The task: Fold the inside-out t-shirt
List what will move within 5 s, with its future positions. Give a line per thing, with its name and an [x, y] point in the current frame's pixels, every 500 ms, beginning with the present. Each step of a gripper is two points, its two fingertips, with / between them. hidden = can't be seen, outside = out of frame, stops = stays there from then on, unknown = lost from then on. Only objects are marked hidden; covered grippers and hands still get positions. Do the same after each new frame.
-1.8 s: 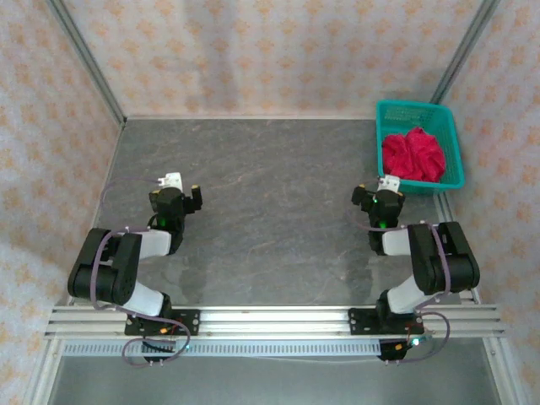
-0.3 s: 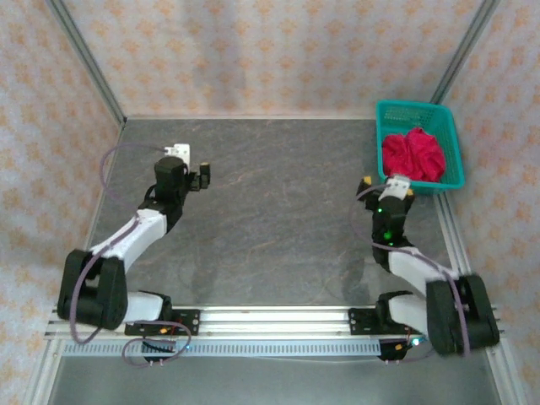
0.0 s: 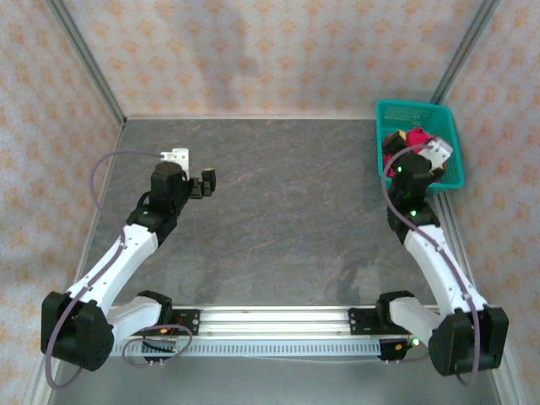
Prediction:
red t-shirt: [413, 155] [413, 155] [413, 154] [411, 147] [400, 125] [326, 139] [267, 205] [286, 209] [292, 209] [283, 212] [278, 213]
robot's left gripper: [176, 170]/[208, 171] [158, 194]/[188, 183] [165, 209]/[193, 196] [183, 204]/[208, 191] [186, 206]/[210, 194] [191, 207]/[215, 194] [188, 211]/[212, 200] [205, 220]/[225, 212] [237, 217]/[238, 217] [218, 194]/[219, 194] [208, 198]/[208, 198]
robot's right gripper: [403, 136]/[431, 157] [417, 138]/[434, 163] [415, 156]/[415, 156] [425, 116]/[425, 117] [396, 81]/[396, 81] [324, 63]/[324, 63] [333, 126]/[334, 126] [327, 166]/[347, 171] [325, 216]/[343, 222] [294, 241]/[311, 245] [290, 250]/[290, 250]

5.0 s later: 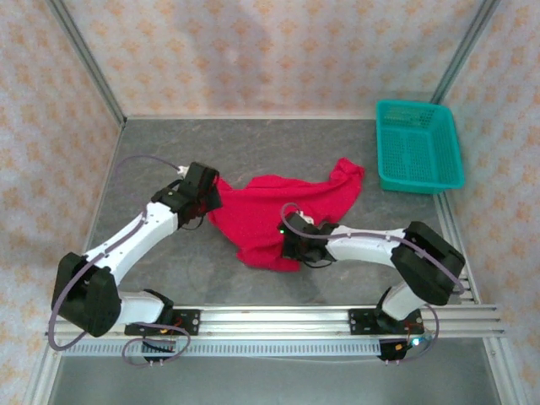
red t-shirt: [278, 213] [249, 197] [250, 198] [253, 199] [258, 197] [259, 197] [257, 169] [258, 182] [259, 196] [260, 200] [262, 193]
robot's left gripper: [208, 198]/[209, 198] [186, 176]/[187, 175] [197, 192]/[198, 192] [177, 201]/[197, 197] [173, 245]/[191, 238] [188, 250]/[189, 250] [142, 160]/[143, 159] [95, 135]/[96, 134] [143, 126]/[144, 126] [175, 150]/[191, 142] [194, 174]/[212, 166]
robot's right gripper: [290, 250]/[290, 250] [313, 183]/[313, 183] [297, 182]/[297, 182] [334, 139]/[334, 139] [333, 145]/[333, 145] [338, 146]/[338, 146] [361, 121]/[361, 121] [425, 96]/[425, 97] [394, 87]/[394, 87] [329, 113]/[335, 115] [318, 155]/[332, 159]

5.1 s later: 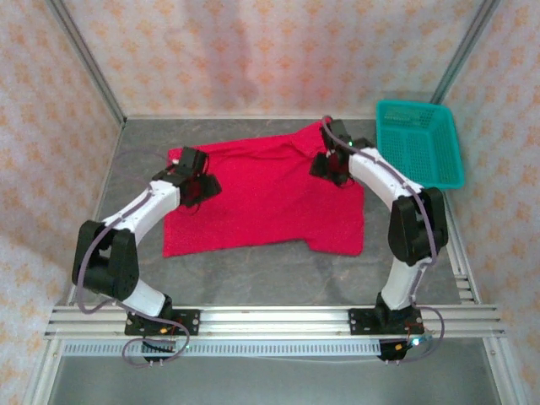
red t-shirt: [262, 193] [262, 193] [262, 193] [262, 193] [266, 190] [272, 199] [272, 199] [274, 207] [282, 214] [282, 214] [286, 212]
robot's left gripper: [197, 196]/[214, 187] [194, 229]/[210, 221] [185, 237]/[201, 227] [190, 224]/[206, 215] [218, 237]/[233, 230] [258, 208]/[276, 205] [229, 192]/[245, 188] [228, 240]/[244, 235] [253, 205]/[269, 200] [255, 196]/[269, 192] [225, 188]/[241, 182]
robot's right gripper: [316, 172]/[330, 177] [330, 220]/[343, 225] [336, 226]/[351, 233] [343, 244]/[353, 251] [353, 185]/[353, 185] [339, 174]/[354, 180] [320, 204]/[333, 211] [311, 169]/[324, 175] [313, 167]/[327, 171] [312, 212]/[320, 215] [323, 211]/[332, 214]

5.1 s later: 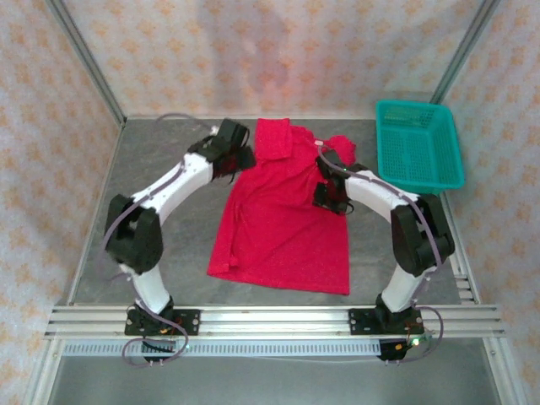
red t-shirt: [287, 212] [287, 212] [287, 212] [287, 212] [287, 212] [284, 215] [281, 225] stops
robot's left gripper: [232, 166]/[248, 161] [275, 153]/[292, 157] [270, 150]/[282, 154] [273, 153]/[284, 156] [271, 152]/[272, 152] [251, 169]/[251, 169] [229, 181]/[240, 181] [248, 161]/[261, 163] [246, 168]/[250, 170] [241, 160]/[244, 160] [233, 157]/[239, 158]
robot's right gripper: [319, 204]/[329, 208] [327, 184]/[335, 188] [325, 184]/[334, 188] [324, 184]/[332, 188] [325, 185]/[331, 188] [309, 197]/[316, 200] [312, 209]/[319, 212] [313, 209]/[319, 212] [313, 209]/[319, 212] [318, 208]/[321, 209] [319, 207]/[322, 209]

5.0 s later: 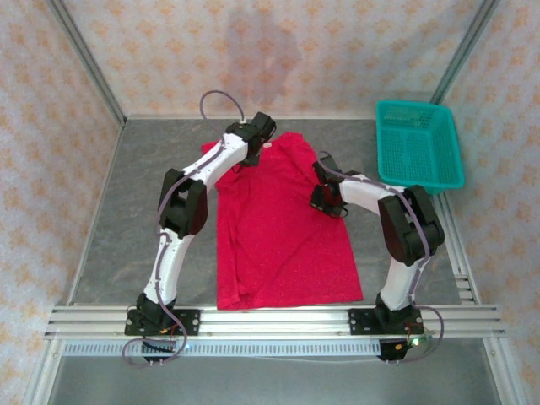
robot's left gripper: [233, 157]/[239, 158] [232, 166]/[240, 168] [237, 171]/[237, 171] [232, 158]/[233, 158] [188, 179]/[188, 179] [176, 173]/[192, 167] [214, 158]/[229, 160] [211, 153]/[212, 153] [157, 148]/[158, 148] [208, 147]/[225, 148] [209, 152]/[227, 157]
robot's right gripper: [319, 207]/[322, 209] [319, 207]/[322, 209] [318, 207]/[322, 209] [319, 207]/[322, 209] [319, 207]/[322, 209] [320, 200]/[327, 203] [315, 167]/[334, 173] [314, 163]/[326, 166] [342, 160]/[342, 160] [352, 163]/[361, 168] [329, 154]/[341, 160]

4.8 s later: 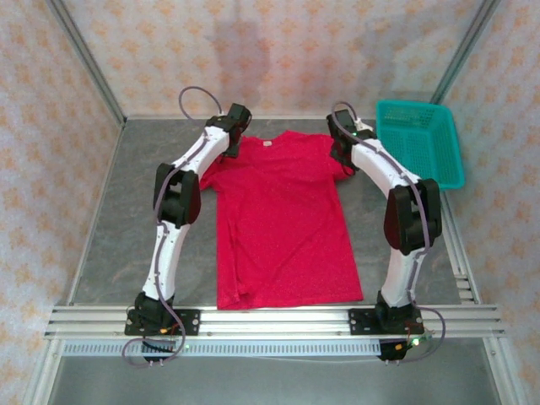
red t-shirt: [279, 219] [279, 219] [279, 219] [277, 220] [275, 217] [275, 206] [275, 196] stops
robot's left gripper: [208, 149]/[225, 151] [211, 155]/[230, 160] [216, 158]/[217, 158] [174, 146]/[174, 146] [176, 154]/[196, 150] [229, 178]/[248, 176] [222, 151]/[240, 147] [237, 187]/[257, 193] [247, 237]/[265, 250] [251, 249]/[268, 262] [257, 248]/[258, 249]
robot's right gripper: [343, 154]/[355, 160] [319, 157]/[332, 162] [318, 159]/[326, 162] [319, 179]/[324, 181] [315, 175]/[325, 180] [320, 189]/[331, 193] [313, 155]/[324, 159] [332, 188]/[346, 194] [340, 210]/[354, 217] stops

